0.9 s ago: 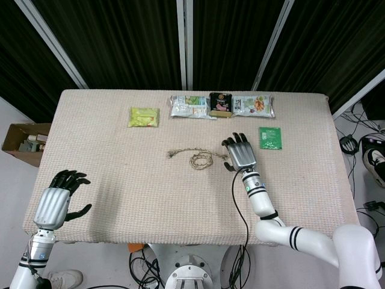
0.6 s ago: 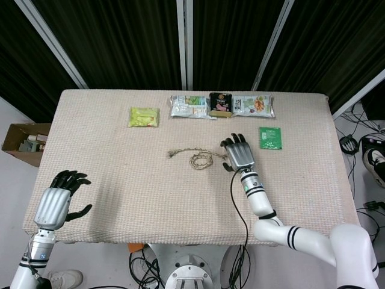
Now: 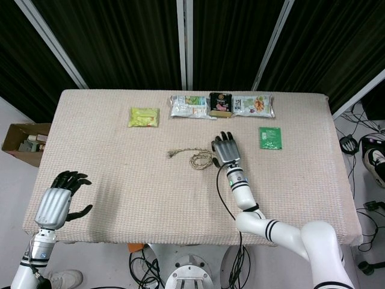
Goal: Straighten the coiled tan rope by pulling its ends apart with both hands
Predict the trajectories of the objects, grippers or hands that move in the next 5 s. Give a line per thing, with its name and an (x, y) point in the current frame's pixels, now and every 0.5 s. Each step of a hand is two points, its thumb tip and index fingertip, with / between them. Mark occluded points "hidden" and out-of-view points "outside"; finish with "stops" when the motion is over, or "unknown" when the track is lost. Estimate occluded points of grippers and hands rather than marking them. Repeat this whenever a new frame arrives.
tan rope: (199, 158) (199, 158) (200, 157) (206, 157) (215, 155) (215, 155) (215, 155) (215, 155) (212, 154) (201, 157) (197, 158)
left robot hand: (92, 205)/(91, 183) (91, 207)/(90, 184) (94, 204)/(94, 182) (121, 187)/(124, 166) (169, 159)/(172, 147) (182, 157)/(184, 149) (181, 153)/(182, 147) (178, 151)/(178, 146) (154, 150)/(155, 145) (113, 155)/(113, 151) (97, 159)/(96, 155)
right robot hand: (214, 158)/(213, 150) (216, 156)/(216, 150) (219, 154)/(219, 149) (234, 149)/(234, 145) (258, 146)/(258, 142) (256, 145)/(257, 141) (256, 144)/(257, 140) (259, 144)/(260, 140) (272, 146)/(273, 141) (293, 155)/(294, 151) (299, 160)/(301, 156)

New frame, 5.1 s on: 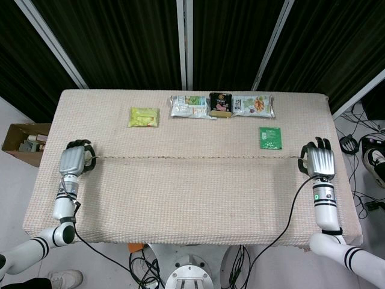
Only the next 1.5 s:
left robot hand: (94, 160)/(94, 155) (91, 161)/(91, 157) (88, 158)/(88, 146) (65, 171)/(61, 152)
right robot hand: (300, 160)/(301, 157) (297, 163)/(298, 160) (301, 163)/(302, 148) (340, 176)/(342, 157)

